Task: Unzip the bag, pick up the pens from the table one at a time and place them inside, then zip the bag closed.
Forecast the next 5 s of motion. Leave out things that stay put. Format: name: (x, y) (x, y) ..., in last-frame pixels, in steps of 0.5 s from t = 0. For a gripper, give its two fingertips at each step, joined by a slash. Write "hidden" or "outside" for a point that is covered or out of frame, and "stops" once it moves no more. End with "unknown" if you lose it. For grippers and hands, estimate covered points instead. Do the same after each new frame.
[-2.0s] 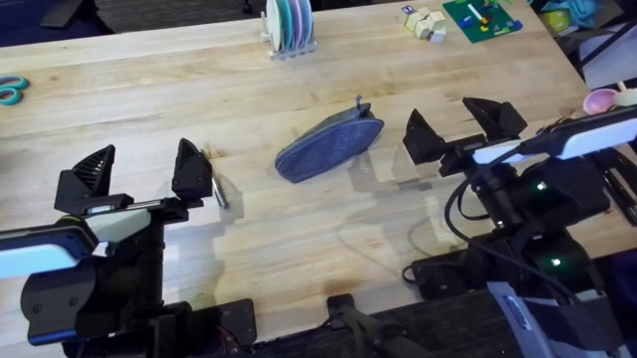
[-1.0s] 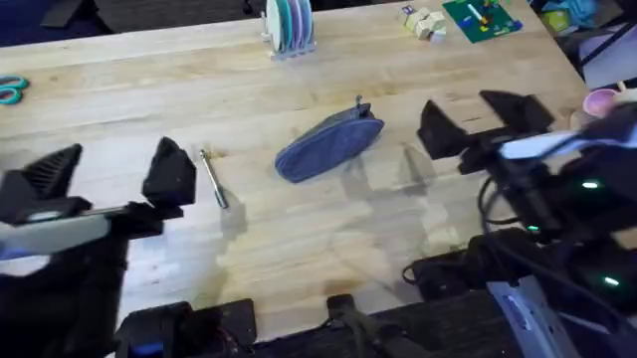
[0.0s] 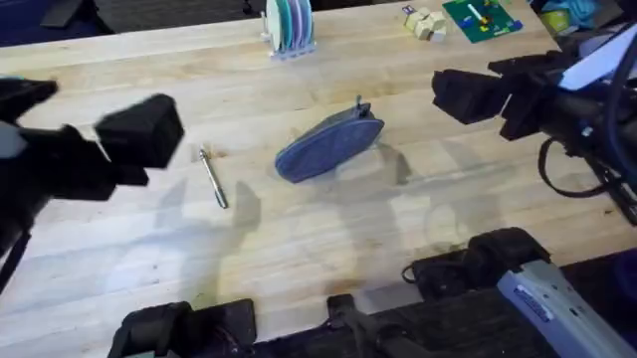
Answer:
robot's left gripper: (55, 79)/(152, 87) (151, 81)/(227, 132) (191, 97)/(248, 142) (262, 124)/(293, 163) (285, 135)/(309, 167) (286, 138)/(309, 170) (296, 150)/(296, 150) stops
robot's right gripper: (440, 69)/(493, 60) (436, 81)/(487, 73) (436, 81)/(487, 73) (436, 81)/(487, 73) (436, 81)/(487, 73) (437, 78)/(488, 69) (436, 82)/(485, 77) (415, 77)/(457, 84) (362, 84)/(399, 89) (338, 104)/(374, 105) (354, 106)/(358, 106)

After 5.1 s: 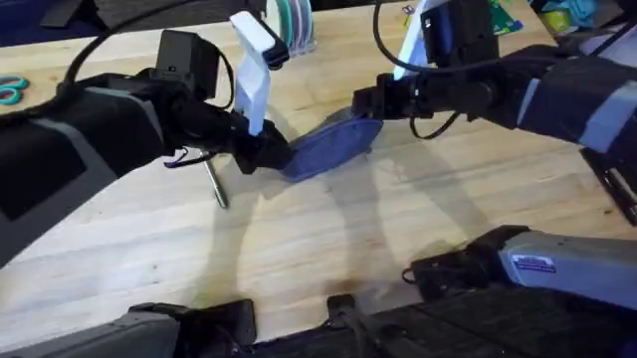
blue-grey zippered pencil bag: (330, 145) (332, 143) (333, 143) (332, 153) (333, 156) stops
robot's left gripper: (295, 149)/(295, 150) (295, 150)/(295, 150) (296, 150)/(296, 150) (294, 151)/(294, 152) (294, 151)/(294, 152) (293, 151)/(293, 151) (293, 149)/(296, 153) (281, 146)/(304, 176) (224, 115)/(262, 162) (189, 108)/(240, 163) (190, 112)/(240, 166)
robot's right gripper: (356, 106)/(356, 106) (359, 98)/(359, 98) (361, 88)/(361, 88) (310, 121)/(310, 121) (285, 133)/(285, 133) (277, 137)/(317, 119) (327, 119)/(367, 98) (341, 131)/(382, 111) (353, 158)/(390, 123) (371, 159)/(376, 101) (359, 142)/(359, 142)

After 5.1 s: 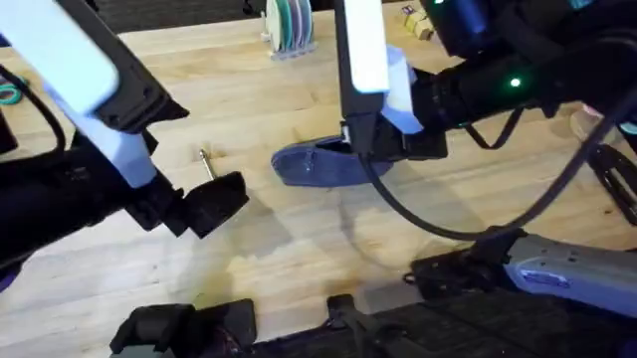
robot's left gripper: (190, 112)/(240, 166) (190, 112)/(240, 166) (190, 112)/(240, 166) (191, 115)/(240, 169) (191, 115)/(240, 170) (137, 127)/(207, 143) (126, 143)/(196, 141) (144, 152)/(205, 142) (172, 164)/(222, 154) (186, 176)/(231, 167) (202, 171)/(216, 168)
robot's right gripper: (358, 143)/(358, 143) (341, 150)/(341, 150) (326, 150)/(326, 150) (326, 170)/(321, 127) (326, 170)/(321, 127) (326, 168)/(322, 124) (323, 141)/(331, 85) (343, 120)/(365, 46) (352, 123)/(375, 45) stops

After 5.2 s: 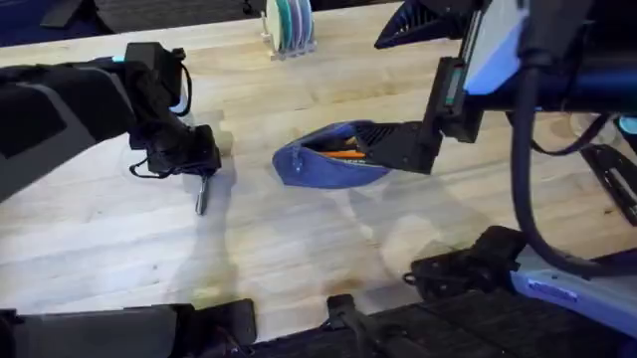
silver pen: (206, 183) (212, 160) (242, 105) (312, 56) (357, 106) (334, 145) (333, 151) hidden hidden (336, 155) (336, 155)
robot's left gripper: (207, 169)/(208, 169) (212, 163)/(212, 163) (235, 71)/(235, 71) (317, 45)/(317, 45) (369, 98)/(369, 98) (341, 142)/(342, 142) (317, 134)/(348, 158) (320, 133)/(352, 158) (276, 82)/(319, 109) (206, 87)/(256, 103) (205, 99)/(251, 128)
robot's right gripper: (352, 122)/(375, 45) (357, 121)/(382, 40) (366, 125)/(392, 42) (369, 147)/(390, 65) (397, 153)/(425, 58) (400, 167)/(424, 77) (400, 167)/(424, 77) (400, 167)/(424, 77) (400, 167)/(424, 77) (398, 165)/(425, 80) (385, 156)/(416, 96)

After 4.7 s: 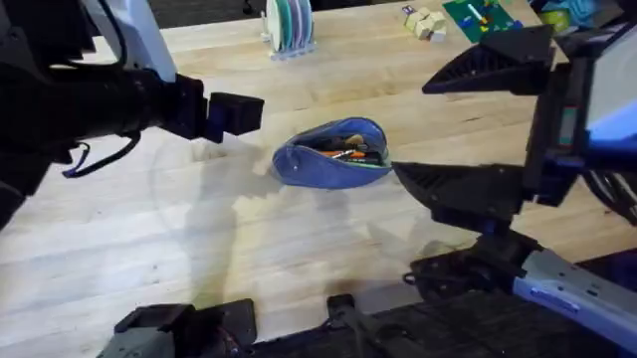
robot's left gripper: (204, 85)/(255, 101) (206, 112)/(243, 151) (207, 112)/(233, 159) (219, 113)/(239, 157) (217, 118)/(234, 165) (233, 118)/(245, 164) (232, 119)/(244, 165) (233, 122)/(245, 167) stops
robot's right gripper: (394, 160)/(424, 87) (382, 151)/(416, 101) (344, 133)/(386, 120) (315, 138)/(361, 131) (290, 149)/(345, 139) (268, 165)/(323, 153) (264, 177)/(316, 169) (264, 161)/(312, 158) (286, 155)/(296, 155) (290, 155)/(290, 155) (288, 143)/(288, 143)

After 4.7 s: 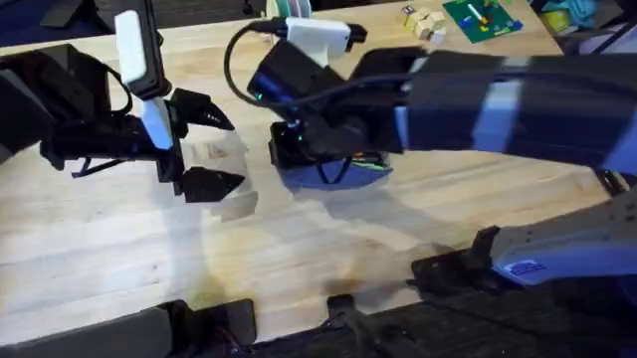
robot's left gripper: (233, 127)/(245, 172) (242, 124)/(252, 170) (276, 134)/(281, 176) (291, 142)/(292, 153) (291, 148)/(291, 148) (292, 147)/(292, 147) (295, 148)/(295, 148) (297, 148)/(297, 148) (298, 148)/(298, 149) (293, 148)/(293, 148) (290, 132)/(294, 164)
robot's right gripper: (289, 155)/(289, 155) (288, 144)/(288, 144) (287, 145)/(287, 145) (287, 145)/(287, 145) (290, 144)/(290, 144) (329, 137)/(329, 137) (387, 116)/(388, 116) (404, 124)/(405, 124) (401, 129)/(405, 131) (402, 95)/(446, 109) (404, 107)/(452, 112)

